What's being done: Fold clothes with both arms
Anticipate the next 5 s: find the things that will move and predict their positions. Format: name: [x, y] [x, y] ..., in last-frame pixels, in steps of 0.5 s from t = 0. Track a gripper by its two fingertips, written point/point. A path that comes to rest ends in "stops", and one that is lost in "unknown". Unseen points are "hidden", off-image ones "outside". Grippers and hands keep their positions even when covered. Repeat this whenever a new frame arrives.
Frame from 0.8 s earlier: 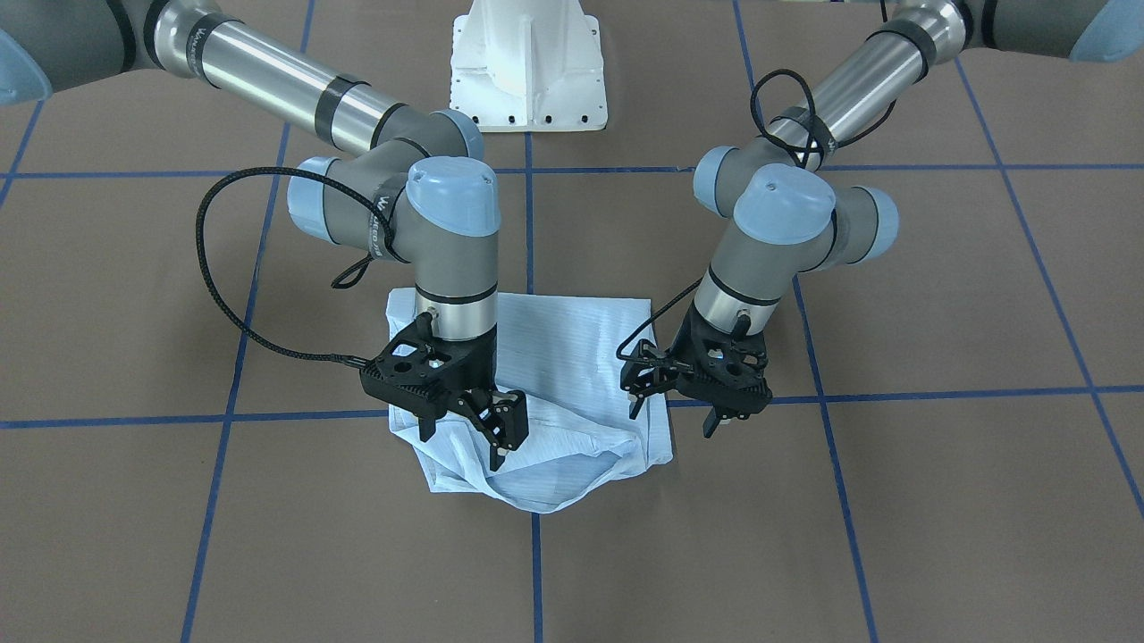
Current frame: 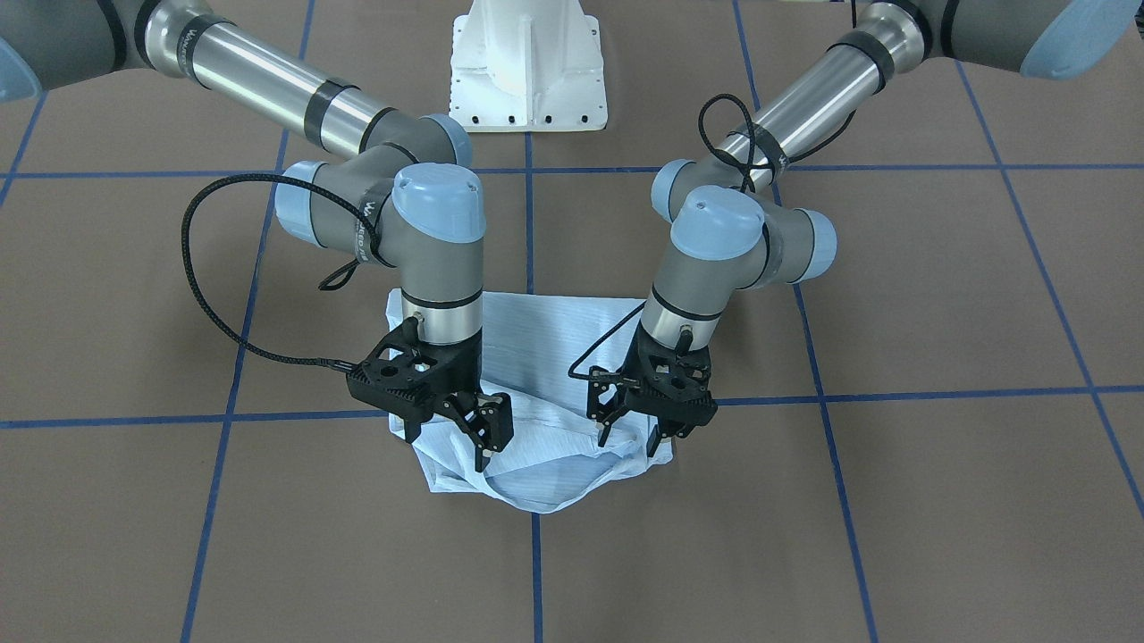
robot's left gripper: [652, 451]/[601, 440] [618, 448]/[615, 447] [628, 464]/[628, 464] [640, 496]/[640, 495] [650, 492]/[618, 487] [786, 440]/[710, 415] [1003, 381]/[913, 346] outside/[1102, 300] outside outside outside
robot's right gripper: [480, 467]/[416, 440] [477, 467]/[413, 441] [477, 467]/[414, 440] [476, 466]/[413, 440] [474, 466]/[411, 440] [391, 466]/[321, 447] [94, 437]/[8, 438] outside outside outside outside

